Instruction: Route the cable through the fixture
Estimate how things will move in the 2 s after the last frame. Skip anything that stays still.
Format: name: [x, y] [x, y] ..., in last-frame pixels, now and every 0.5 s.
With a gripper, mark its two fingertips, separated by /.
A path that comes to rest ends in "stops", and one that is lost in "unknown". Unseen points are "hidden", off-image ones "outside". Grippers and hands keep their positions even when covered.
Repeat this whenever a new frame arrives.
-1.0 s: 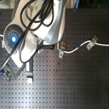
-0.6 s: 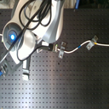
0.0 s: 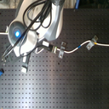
white cable with colored bands: [51, 47] [51, 47] [50, 49] [49, 48] [49, 48]
robot's right gripper: [36, 42]/[37, 42] [37, 35]/[38, 34] [38, 30]/[39, 29] [37, 27]/[38, 27] [34, 26]/[35, 25]

